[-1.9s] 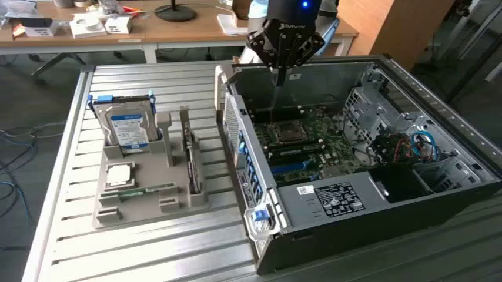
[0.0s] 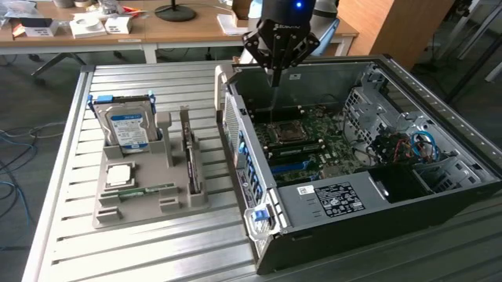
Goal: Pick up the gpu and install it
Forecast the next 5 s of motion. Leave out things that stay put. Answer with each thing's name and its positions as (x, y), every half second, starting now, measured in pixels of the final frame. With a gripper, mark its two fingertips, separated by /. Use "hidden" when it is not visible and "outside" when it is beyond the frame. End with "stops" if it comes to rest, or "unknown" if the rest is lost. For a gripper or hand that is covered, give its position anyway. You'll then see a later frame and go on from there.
gripper: (272, 84)/(272, 84) (268, 84)/(267, 84) (262, 85)/(262, 85) (257, 86)/(257, 86) (252, 86)/(251, 86) (245, 87)/(245, 87) (237, 88)/(237, 88) (229, 89)/(229, 89) (222, 90)/(222, 90) (216, 91)/(215, 91) (209, 92)/(209, 92)

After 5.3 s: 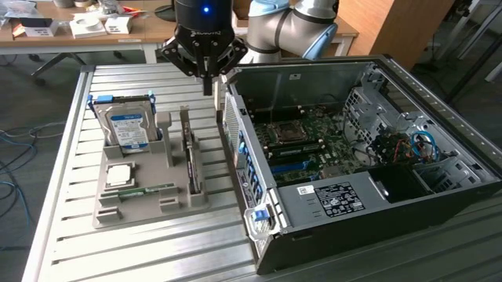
gripper: (207, 93)/(206, 93) (205, 93)/(205, 93) (203, 93)/(203, 93) (199, 94)/(199, 94) (195, 95)/(195, 95) (191, 95)/(190, 95) (188, 96)/(188, 96) (188, 96)/(188, 96) (188, 96)/(188, 96) (188, 97)/(188, 97) (189, 100)/(189, 100)

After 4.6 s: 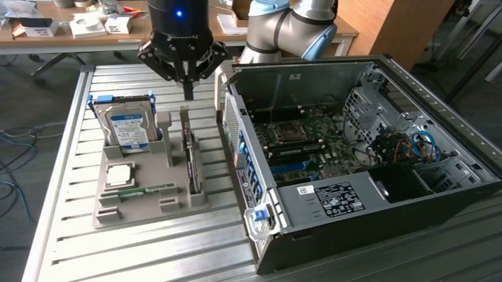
gripper: (189, 97)/(188, 97) (189, 101)/(189, 101) (189, 103)/(189, 103) (188, 105)/(187, 105) (186, 107)/(186, 107) (185, 108)/(185, 108) (185, 108)/(185, 108) (185, 108)/(185, 108) (190, 108)/(180, 108) (195, 107)/(175, 108) (195, 108)/(175, 110)

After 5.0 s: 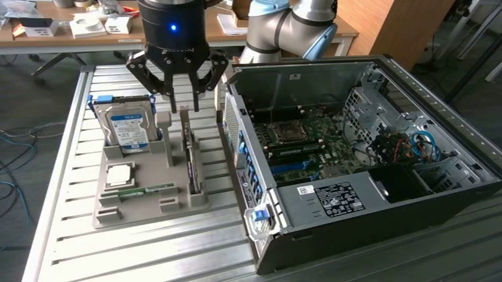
gripper: (195, 108)/(175, 110) (195, 112)/(175, 114) (195, 116)/(176, 118) (196, 120)/(177, 122) (196, 124)/(177, 125) (196, 128)/(177, 129) (196, 131)/(178, 132) (196, 132)/(178, 134) (197, 134)/(178, 135) stops

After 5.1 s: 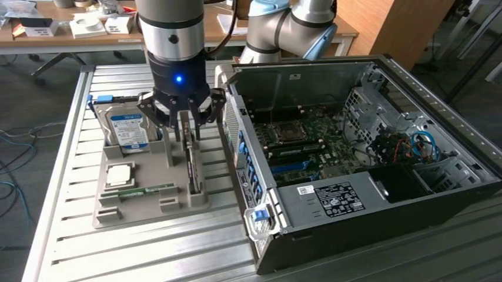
gripper: (197, 137)/(179, 139) (197, 139)/(179, 141) (197, 141)/(179, 142) (197, 142)/(179, 143) (197, 144)/(180, 146) (197, 146)/(180, 148) (197, 148)/(180, 150) (198, 150)/(180, 151) (198, 153)/(181, 154) stops

